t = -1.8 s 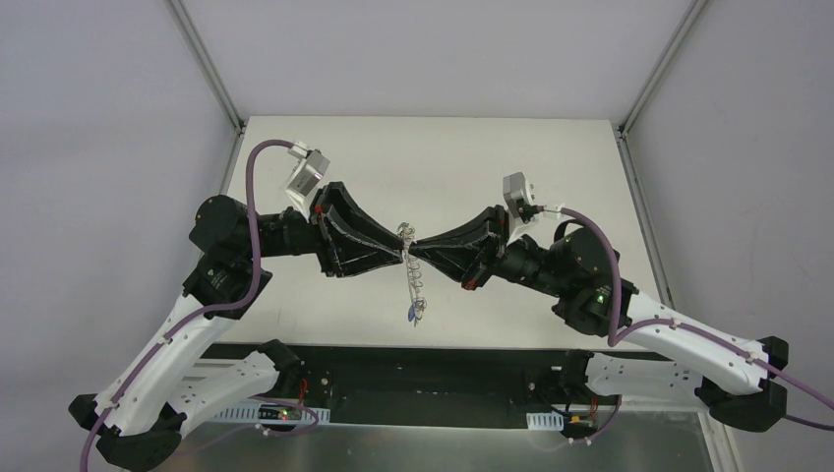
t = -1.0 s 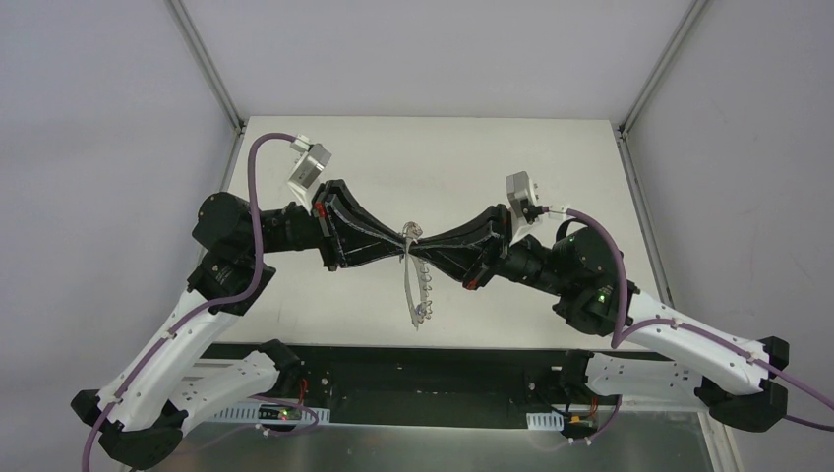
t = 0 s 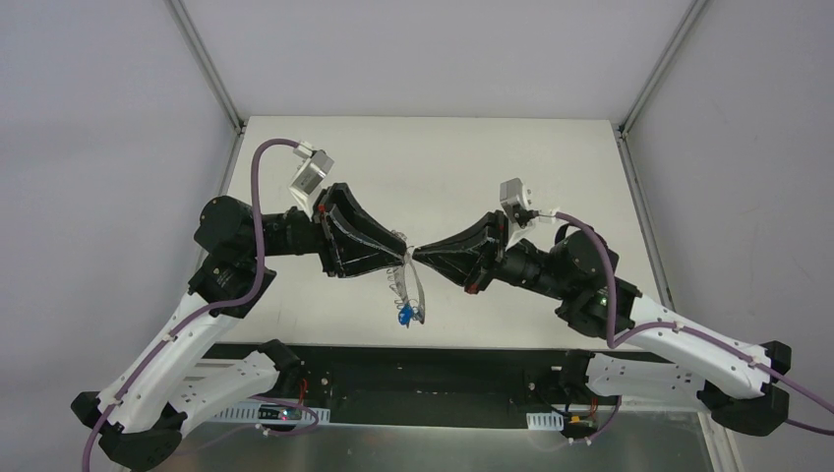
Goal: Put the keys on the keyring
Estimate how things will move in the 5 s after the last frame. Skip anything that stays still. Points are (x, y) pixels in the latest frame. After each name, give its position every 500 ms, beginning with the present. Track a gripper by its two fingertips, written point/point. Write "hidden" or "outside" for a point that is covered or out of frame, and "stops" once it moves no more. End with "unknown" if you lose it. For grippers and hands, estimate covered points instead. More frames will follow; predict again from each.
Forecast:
metal keyring plate with small rings: (407, 278) (413, 297) (419, 288) (420, 294) (417, 291) (417, 293) (415, 295) (418, 291) stops
key with blue tag: (405, 316) (423, 326) (434, 318) (429, 327) (425, 323) (426, 326) (431, 327) (435, 323) (444, 322) (446, 320) (446, 314)
robot's right gripper: (411, 252)/(411, 252) (410, 271)/(410, 271) (415, 262)/(415, 262) (415, 263)/(415, 263) (415, 258)/(415, 257) (413, 258)/(413, 258) (406, 255)/(406, 255) (408, 248)/(408, 248) (411, 244)/(411, 244) (411, 244)/(411, 244) (424, 250)/(427, 243)

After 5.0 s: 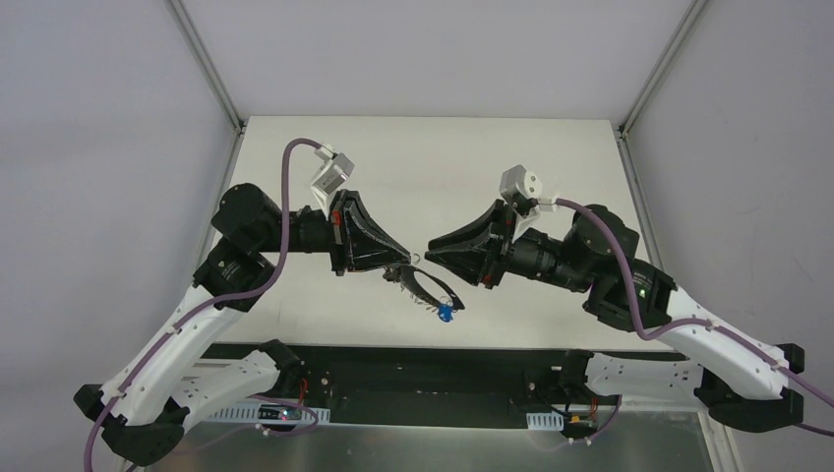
metal keyring plate with small rings: (424, 288) (417, 303) (416, 309) (419, 307) (420, 306) (421, 305) (422, 304) (416, 282) (422, 265) (426, 268) (426, 272)
key with blue tag: (446, 313) (435, 332) (430, 341) (434, 335) (433, 334) (435, 332) (431, 334) (424, 317) (436, 304) stops
robot's left gripper: (411, 256)/(411, 257) (414, 269)/(413, 270) (415, 275)/(415, 276) (418, 275)/(418, 275) (418, 275)/(417, 276) (417, 276)/(417, 277) (413, 262)/(412, 265) (401, 257)/(401, 259) (405, 255)/(405, 257) (406, 251)/(405, 259) (405, 248)/(404, 263)
robot's right gripper: (425, 251)/(427, 243) (430, 267)/(434, 251) (435, 292)/(435, 275) (419, 276)/(420, 264) (421, 283)/(421, 271) (418, 276)/(418, 276) (426, 282)/(426, 282) (423, 255)/(423, 254) (425, 232)/(425, 232) (428, 239)/(428, 239) (426, 244)/(426, 244)

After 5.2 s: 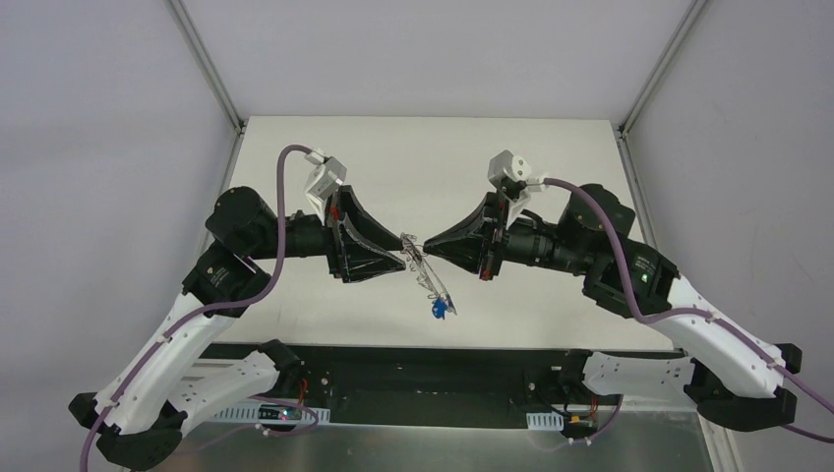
metal keyring plate with small rings: (426, 274) (427, 283) (421, 296) (413, 310) (402, 321) (388, 330) stops
key with blue tag: (439, 309) (443, 318) (438, 330) (431, 346) (414, 356) (391, 362) (386, 351) stops
robot's left gripper: (406, 245)/(406, 263) (386, 242)/(389, 275) (384, 251)/(381, 299) (387, 254)/(379, 306) (393, 294)/(390, 301) (385, 308)/(380, 317) (382, 315)/(376, 324) stops
robot's right gripper: (423, 245)/(423, 245) (423, 250)/(423, 250) (414, 264)/(414, 264) (407, 282)/(407, 282) (401, 281)/(401, 281) (408, 295)/(408, 295) (420, 315)/(420, 315) (428, 317)/(424, 306) (421, 308)/(416, 284) (409, 311)/(403, 288) (408, 308)/(407, 306)

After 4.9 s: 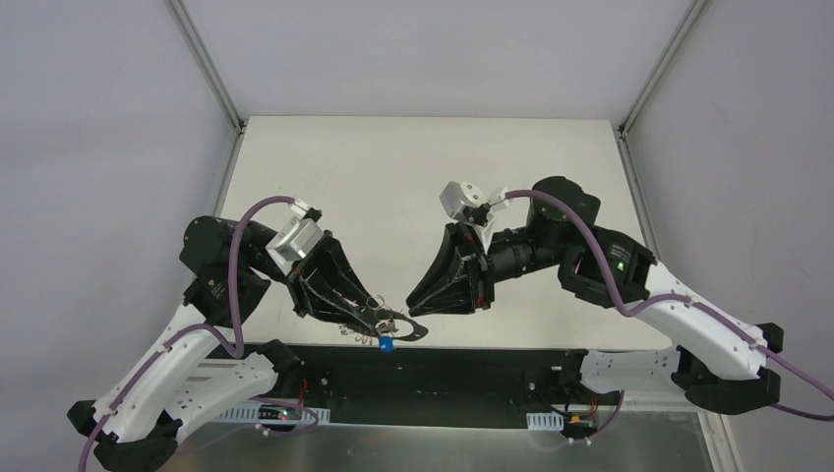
metal keyring plate with small rings: (386, 325) (392, 331) (376, 338) (372, 339) (371, 340) (371, 341) (371, 341) (373, 343) (380, 347) (388, 352) (383, 336)
key with blue tag: (386, 343) (396, 358) (369, 365) (363, 365) (361, 365) (360, 364) (359, 362) (361, 363) (375, 372) (389, 381) (380, 360)
robot's right gripper: (408, 310)/(406, 303) (410, 307)/(410, 307) (412, 323)/(412, 322) (414, 329)/(414, 329) (413, 333)/(413, 333) (406, 333)/(406, 333) (408, 335)/(408, 335) (409, 336)/(409, 336) (409, 341)/(409, 341) (405, 343)/(405, 342) (402, 319)/(402, 319)

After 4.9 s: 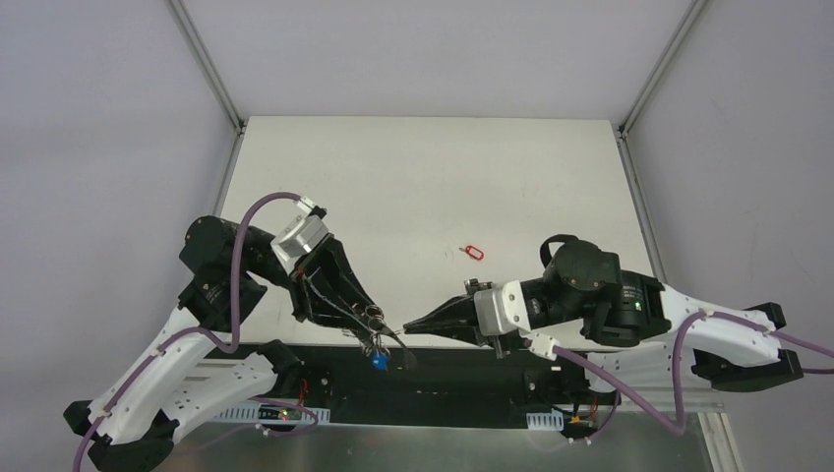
metal keyring plate with small rings: (383, 338) (383, 328) (372, 314) (379, 301) (382, 291) (384, 282) (386, 272) stops
key with blue tag: (379, 360) (383, 359) (376, 349) (384, 332) hidden hidden hidden hidden (386, 271) stops
robot's left gripper: (381, 320)/(376, 328) (386, 315)/(381, 323) (392, 291)/(390, 298) (397, 273)/(396, 280) (398, 281)/(392, 304) (373, 277)/(364, 311) (364, 235)/(364, 262) (382, 219)/(385, 237) (379, 225)/(380, 238) (371, 232)/(372, 241) (382, 238)/(383, 243)
robot's right gripper: (403, 327)/(403, 327) (416, 304)/(416, 303) (416, 280)/(416, 280) (409, 254)/(409, 254) (394, 233)/(394, 233) (387, 232)/(388, 232) (384, 238)/(384, 238) (378, 247)/(378, 247) (378, 246)/(378, 246) (383, 241)/(383, 241) (382, 241)/(382, 241)

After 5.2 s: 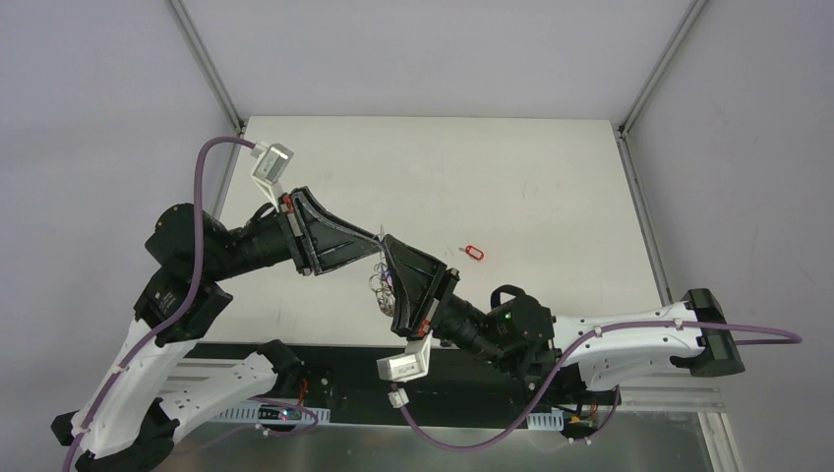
metal keyring plate with small rings: (386, 274) (384, 274) (382, 276) (383, 279) (387, 282) (394, 284) (398, 290) (403, 293) (410, 291) stops
key with blue tag: (390, 272) hidden hidden (386, 278) (388, 282) hidden hidden (404, 289) hidden hidden (413, 288)
robot's left gripper: (382, 239)/(382, 242) (380, 242)/(380, 243) (380, 245)/(380, 245) (381, 247)/(381, 247) (383, 247)/(383, 247) (393, 250)/(393, 251) (396, 262)/(396, 263) (403, 269)/(403, 269) (410, 261)/(410, 262) stops
robot's right gripper: (382, 240)/(382, 240) (380, 241)/(380, 241) (380, 245)/(380, 245) (383, 254)/(395, 247) (440, 219)/(461, 201) (500, 230)/(520, 202) (443, 225)/(461, 209) (435, 234)/(444, 227) (421, 269)/(425, 254) (412, 272)/(414, 255) (406, 274)/(407, 262)

